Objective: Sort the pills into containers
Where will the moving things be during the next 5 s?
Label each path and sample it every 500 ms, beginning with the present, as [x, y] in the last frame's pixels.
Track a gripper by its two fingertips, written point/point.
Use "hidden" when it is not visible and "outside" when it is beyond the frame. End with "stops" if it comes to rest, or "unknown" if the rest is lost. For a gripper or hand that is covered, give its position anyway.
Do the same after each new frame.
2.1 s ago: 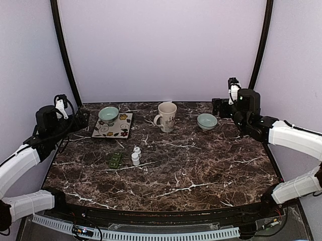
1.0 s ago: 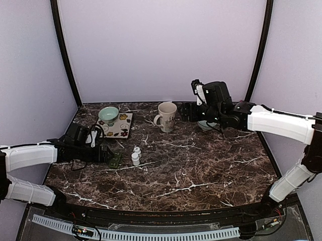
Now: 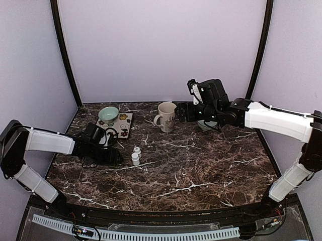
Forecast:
green pill organizer: [115, 160] [115, 160] [115, 160] [118, 151] [122, 140] [126, 129] [130, 117] [132, 118] [135, 119] [137, 117] [137, 117]
robot's left gripper: [112, 161]/[123, 160] [108, 163]/[119, 163] [109, 165]/[119, 165] [111, 164]/[119, 165] [112, 151]/[120, 151] [119, 133]/[127, 134] [126, 122]/[135, 125] [130, 124]/[139, 127] [131, 125]/[140, 128] [131, 122]/[140, 125] [132, 122]/[141, 125]
robot's right gripper: [175, 111]/[193, 108] [174, 110]/[192, 108] [172, 112]/[190, 109] [168, 116]/[186, 112] [163, 114]/[180, 109] [150, 110]/[166, 111] [142, 111]/[154, 117] [138, 113]/[147, 119] [136, 110]/[144, 115] stops

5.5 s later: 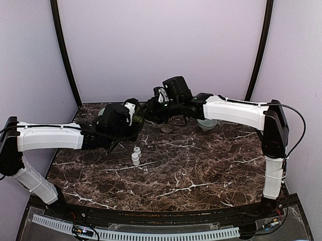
green pill organizer: [138, 117] [138, 118] [138, 118] [139, 117] [141, 120] [142, 121] stops
robot's right gripper: [138, 113]/[144, 117] [138, 114]/[145, 117] [139, 114]/[145, 117] [143, 116]/[143, 117] [140, 114]/[147, 117] [145, 113]/[153, 117] [143, 116]/[150, 121] [143, 117]/[148, 120] [145, 118]/[145, 118] [143, 118]/[147, 121] [144, 118]/[149, 121]

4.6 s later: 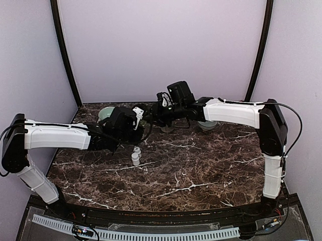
green pill organizer: [143, 121] [144, 122] [144, 122] [144, 122] [144, 122] [146, 123] [149, 123] [150, 124] [151, 127] [155, 132] [159, 138]
robot's left gripper: [135, 125]/[143, 130] [135, 126]/[143, 131] [134, 126]/[142, 131] [134, 126]/[142, 131] [134, 126]/[142, 131] [135, 126]/[143, 132] [134, 125]/[142, 131] [133, 124]/[141, 130] [137, 130]/[144, 137] [140, 128]/[147, 134] [152, 141]/[156, 147]
robot's right gripper: [143, 118]/[147, 121] [145, 118]/[149, 121] [145, 114]/[151, 118] [144, 115]/[150, 119] [143, 117]/[149, 121] [144, 118]/[149, 122] [145, 121]/[148, 123] [147, 123]/[147, 123] [154, 118]/[154, 118] [164, 112]/[170, 115] [180, 111]/[188, 107]

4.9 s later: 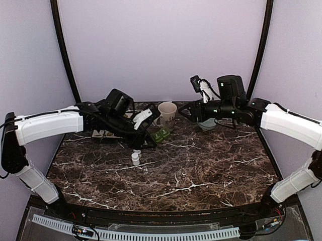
green pill organizer: [158, 136] [162, 146] [164, 149] [165, 150] [165, 151] [165, 152] [163, 151] [162, 149] stops
robot's left gripper: [152, 139]/[155, 146] [156, 152]/[158, 157] [158, 153]/[159, 157] [158, 154]/[159, 158] [158, 155]/[159, 158] [157, 155]/[158, 158] [157, 155]/[157, 158] [156, 152]/[156, 156] [156, 151]/[156, 156] [155, 150]/[156, 155] [155, 153]/[155, 158]
robot's right gripper: [179, 111]/[187, 108] [177, 131]/[185, 121] [178, 146]/[184, 133] [175, 150]/[181, 137] [171, 151]/[177, 138] [172, 150]/[175, 141] [170, 150]/[172, 144] [168, 150]/[170, 141] [169, 148]/[172, 139] [169, 148]/[171, 141] [168, 150]/[170, 144]

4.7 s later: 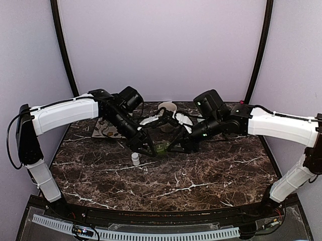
green pill organizer: [160, 148] [161, 151] [162, 152] [164, 150] stops
robot's right gripper: [168, 149]/[170, 142] [168, 153]/[170, 147] [167, 143]/[169, 140] [170, 143]/[172, 137] [174, 143]/[177, 136] [173, 148]/[175, 140] [172, 150]/[175, 142] [173, 154]/[175, 145] [171, 155]/[174, 146] [171, 155]/[173, 147] [172, 152]/[174, 146]

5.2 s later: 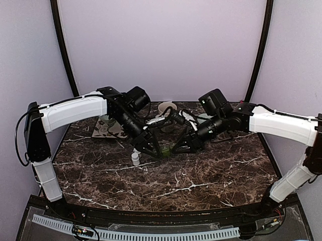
robot's left gripper: [159, 153]/[159, 157] [159, 152]/[160, 159] [160, 151]/[160, 159] [159, 150]/[160, 158] [158, 150]/[159, 158] [155, 147]/[157, 156] [151, 142]/[156, 155] [144, 131]/[154, 148] [126, 129]/[143, 142] [118, 133]/[137, 141] [114, 137]/[133, 143]
robot's right gripper: [172, 150]/[174, 145] [171, 147]/[173, 145] [170, 145]/[172, 143] [170, 143]/[172, 142] [170, 143]/[170, 143] [169, 141]/[169, 141] [169, 142]/[169, 142] [170, 147]/[171, 147] [171, 149]/[171, 149] [171, 148]/[171, 148] [172, 150]/[173, 151]

